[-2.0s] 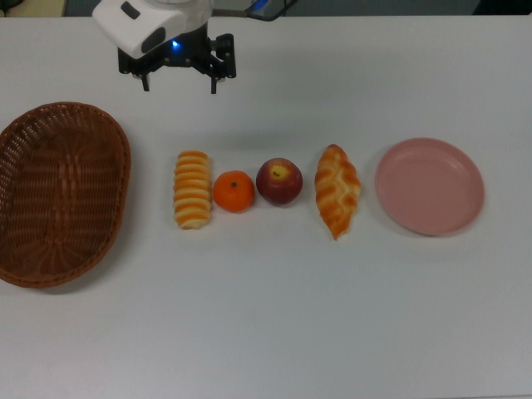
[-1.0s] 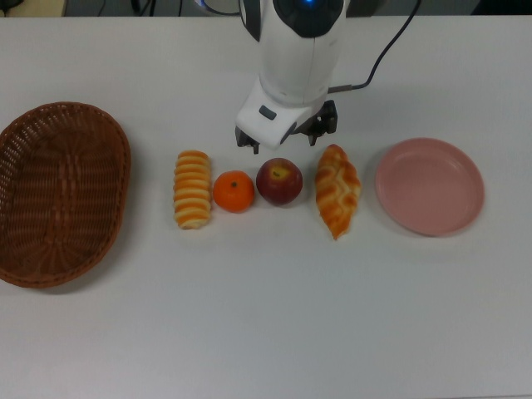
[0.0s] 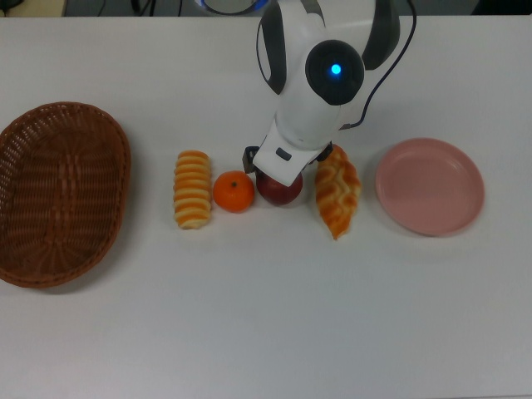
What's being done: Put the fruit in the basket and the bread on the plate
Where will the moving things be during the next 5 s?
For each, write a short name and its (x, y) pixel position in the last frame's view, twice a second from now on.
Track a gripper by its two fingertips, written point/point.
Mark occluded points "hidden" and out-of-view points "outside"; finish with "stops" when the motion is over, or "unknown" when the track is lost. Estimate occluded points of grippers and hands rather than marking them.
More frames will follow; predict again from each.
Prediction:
red apple: (279, 181) (273, 180) (207, 158) (113, 141) (71, 163) (66, 171) stops
ridged bread roll: (192, 190) (192, 190) (192, 190) (192, 190) (192, 190) (192, 190) (192, 190) (192, 190) (192, 189) (190, 186) (191, 162)
gripper: (259, 172)/(299, 166) (261, 173)/(297, 167) (210, 140)/(253, 141) (47, 107)/(91, 116) (48, 147)/(86, 154) (50, 151)/(100, 159) (116, 166)/(167, 168) (147, 172)/(196, 171) (174, 174)/(208, 173) (185, 174)/(193, 174) (184, 145)/(191, 145)

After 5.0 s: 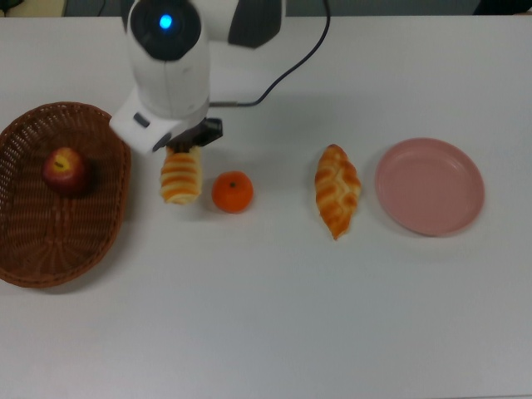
ridged bread roll: (181, 164) (311, 137) (405, 143) (432, 152) (433, 159) stops
orange tangerine: (232, 191) (232, 191) (232, 191) (232, 191) (232, 191) (232, 191) (232, 191) (229, 192) (220, 194) (182, 185) (111, 187)
gripper: (180, 149)/(187, 149) (303, 116)/(310, 115) (404, 130)/(409, 129) (434, 134)/(438, 133) (413, 142)/(443, 139) (298, 148)/(347, 154) (209, 161)/(257, 170) (211, 175)/(257, 183) (204, 179)/(238, 182) (193, 180)/(229, 184) (50, 170)/(92, 181)

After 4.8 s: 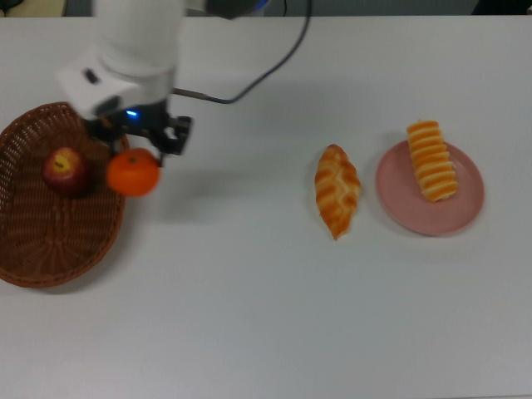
orange tangerine: (133, 172) (81, 206) (54, 229) (57, 234) stops
pointed braided bread: (337, 191) (337, 191) (337, 191) (337, 191) (337, 191) (335, 191) (322, 195) (329, 194) (379, 180) (404, 174) (404, 175)
gripper: (126, 156)/(167, 163) (33, 202)/(71, 212) (38, 205)/(84, 217) (158, 179)/(213, 185) (297, 173)/(347, 170) (306, 185)/(350, 184) (310, 189)/(331, 189) (310, 189)/(319, 190) (380, 173)/(389, 172) (400, 163)/(421, 160) (380, 161)/(425, 156)

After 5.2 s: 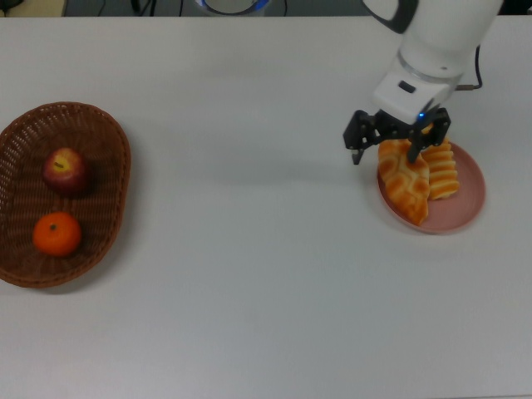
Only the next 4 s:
gripper: (358, 159)/(408, 158) (260, 117)/(317, 129) (219, 63)/(276, 76) (175, 64)/(231, 73) (159, 22)/(221, 30) (164, 17)/(225, 25) (166, 16)/(228, 23) stops

